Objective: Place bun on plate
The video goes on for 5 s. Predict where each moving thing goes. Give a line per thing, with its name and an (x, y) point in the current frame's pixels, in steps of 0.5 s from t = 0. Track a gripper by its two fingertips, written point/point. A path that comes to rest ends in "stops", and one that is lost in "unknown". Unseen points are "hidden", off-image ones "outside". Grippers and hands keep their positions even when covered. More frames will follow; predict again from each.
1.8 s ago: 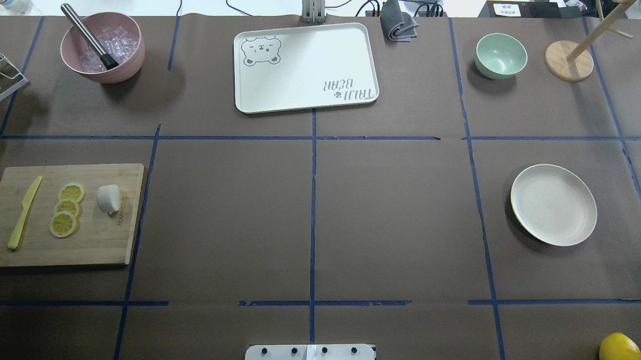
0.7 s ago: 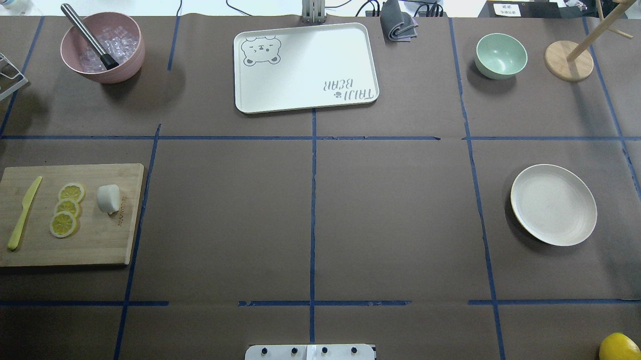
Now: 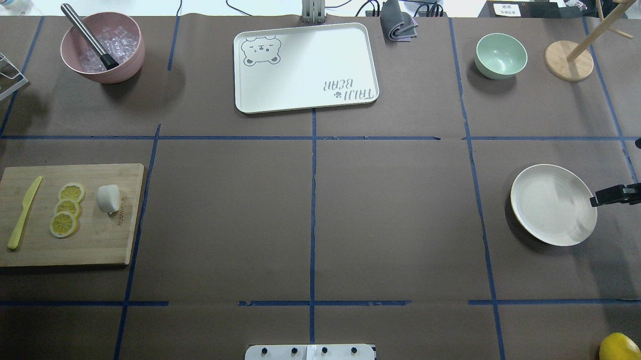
round white plate: (554, 205) (554, 205) (528, 194) (498, 181) (440, 165) (359, 165) (306, 185) (296, 199) stops
robot's right gripper: (591, 202)/(625, 201) (582, 213)/(613, 210) (577, 208)/(585, 207) (560, 192)/(561, 192) (477, 163)/(479, 164) (397, 160)/(399, 160) (341, 190)/(343, 191) (333, 203)/(342, 205) (351, 171)/(388, 179) (457, 124)/(497, 121) (603, 126)/(640, 116)

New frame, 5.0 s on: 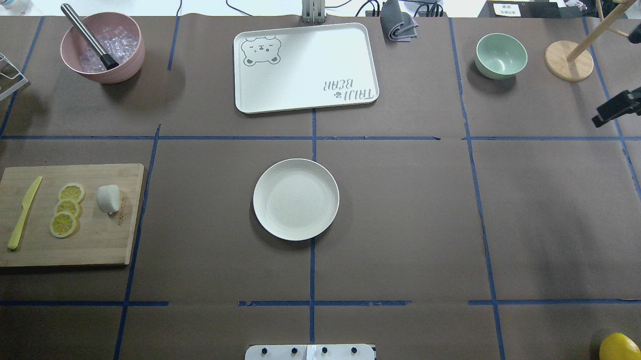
white bun: (109, 199) (109, 199) (109, 199) (109, 199) (109, 199) (109, 199) (109, 199) (115, 196) (143, 183) (203, 161) (281, 178)
robot's left gripper: outside outside outside outside (41, 158)/(81, 157) (86, 182)/(124, 181) (91, 194)/(129, 193) (111, 196)/(122, 196) (142, 180)/(146, 180) (206, 155)/(209, 155) (287, 174)/(290, 174)
robot's right gripper: (596, 125)/(634, 114) outside outside outside outside outside outside outside stops

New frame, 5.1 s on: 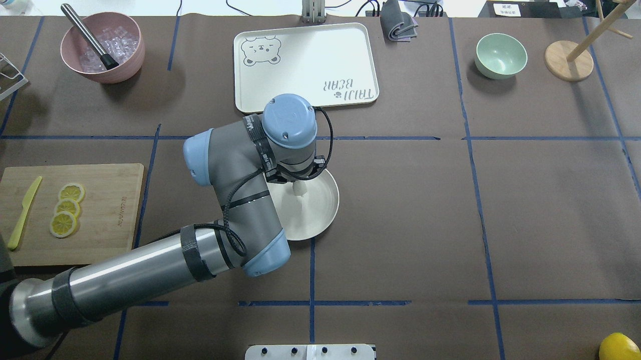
robot's left gripper: (295, 181)/(299, 180) (295, 192)/(310, 188) (285, 191)/(320, 184) (285, 190)/(321, 184) (283, 189)/(320, 183) (221, 174)/(259, 174) (93, 146)/(130, 154) outside outside outside outside

